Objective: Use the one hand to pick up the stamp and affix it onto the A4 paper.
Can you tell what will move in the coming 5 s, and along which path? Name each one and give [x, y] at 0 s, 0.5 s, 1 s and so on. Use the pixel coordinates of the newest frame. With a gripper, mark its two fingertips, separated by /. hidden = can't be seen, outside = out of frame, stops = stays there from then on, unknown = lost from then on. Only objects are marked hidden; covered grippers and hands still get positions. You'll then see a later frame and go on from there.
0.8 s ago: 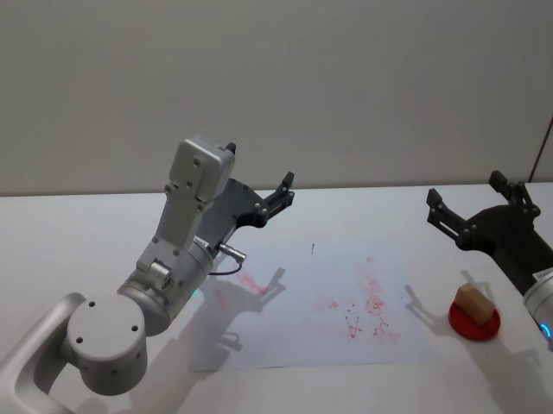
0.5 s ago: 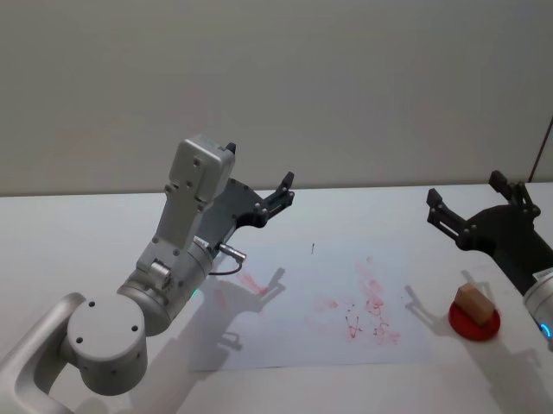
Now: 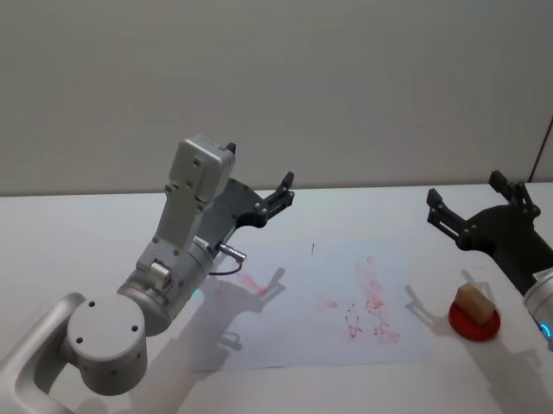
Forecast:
wooden block stamp: [474, 304] [474, 304] [474, 304] [474, 304] [474, 304] [474, 304] [474, 304] [474, 304] [465, 293] [454, 278] [426, 267]
robot's right gripper: [431, 198]/[490, 180] [436, 201]/[495, 183] [478, 236]/[536, 219] [474, 272]/[527, 249] [473, 303]/[525, 277] [459, 313]/[507, 286] [452, 315]/[500, 288] [451, 314]/[488, 293] [461, 309]/[477, 300] [456, 295]/[467, 289] [402, 254]/[413, 248]

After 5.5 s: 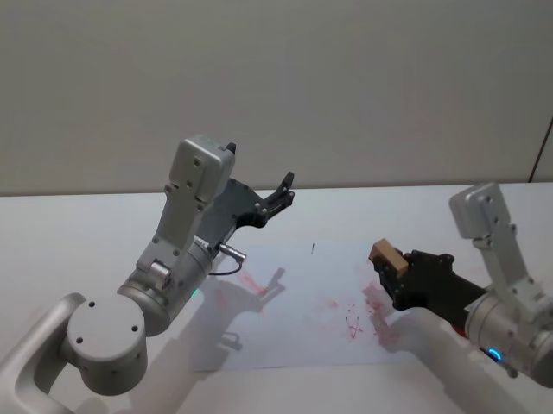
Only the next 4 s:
wooden block stamp: [388, 260] [388, 278] [387, 297] [383, 292] [385, 261] [417, 231] [474, 244] [484, 267] [483, 289]
robot's right gripper: [379, 264]/[389, 258] [374, 289]/[384, 283] [377, 305]/[387, 299] [378, 304]/[388, 298] [366, 267]/[377, 262] [410, 222]/[422, 218] [463, 246]/[476, 242] [473, 268]/[485, 263] [472, 294]/[484, 288]

